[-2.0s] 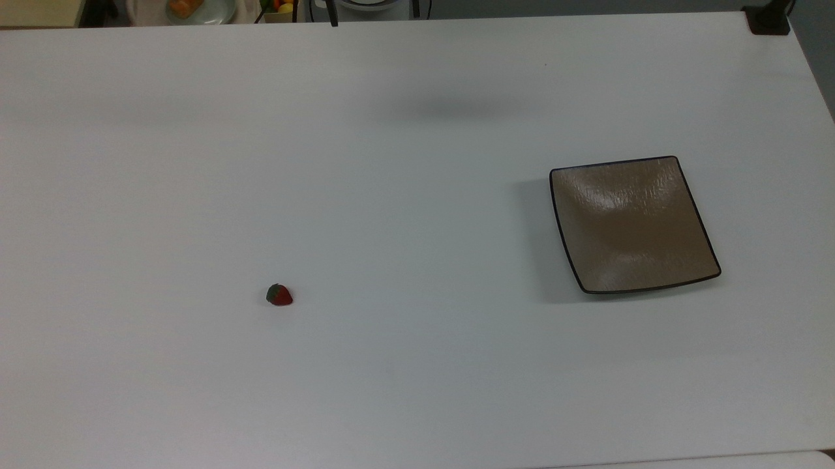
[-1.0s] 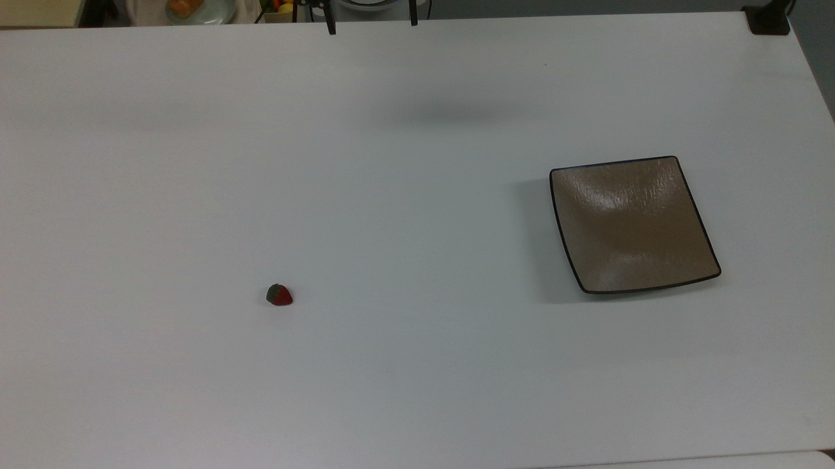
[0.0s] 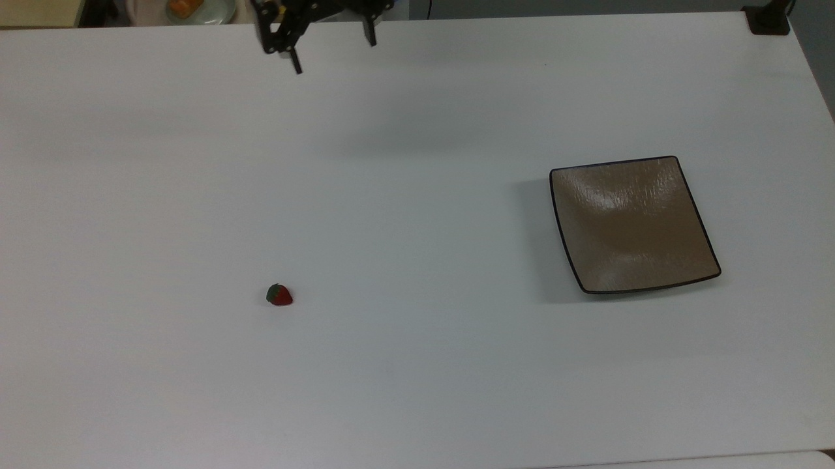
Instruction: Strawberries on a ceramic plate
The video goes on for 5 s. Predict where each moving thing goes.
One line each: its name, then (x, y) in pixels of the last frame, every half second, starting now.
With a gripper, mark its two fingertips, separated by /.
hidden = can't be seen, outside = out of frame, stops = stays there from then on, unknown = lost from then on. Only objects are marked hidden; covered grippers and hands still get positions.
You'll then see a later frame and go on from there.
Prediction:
small red strawberry: (279, 296) (279, 296) (279, 296) (279, 296) (279, 296) (279, 296) (277, 297) (274, 285) (273, 241) (297, 138) (379, 67)
gripper: (298, 69)/(365, 45) (259, 107)/(330, 86) (236, 184)/(307, 167) (233, 229)/(301, 213) (240, 279)/(303, 264) (244, 299)/(304, 285) (261, 305)/(290, 297) (265, 304)/(285, 298) (259, 254)/(280, 249) (280, 140)/(300, 133) (370, 73)/(391, 65)

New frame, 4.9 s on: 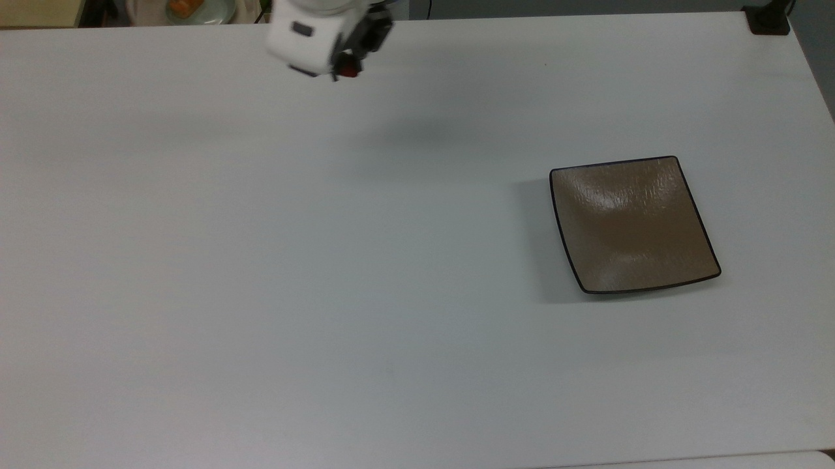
small red strawberry: (347, 65) (472, 71) (575, 153) (612, 202) (621, 226) (627, 230) stops
gripper: (334, 76)/(355, 68) (462, 81)/(483, 74) (562, 157)/(584, 155) (606, 213)/(627, 210) (611, 235)/(632, 231) (607, 234)/(646, 227) (595, 232)/(655, 222) (582, 199)/(644, 191) (488, 82)/(558, 82) (389, 13)/(461, 12) (350, 22)/(421, 19)

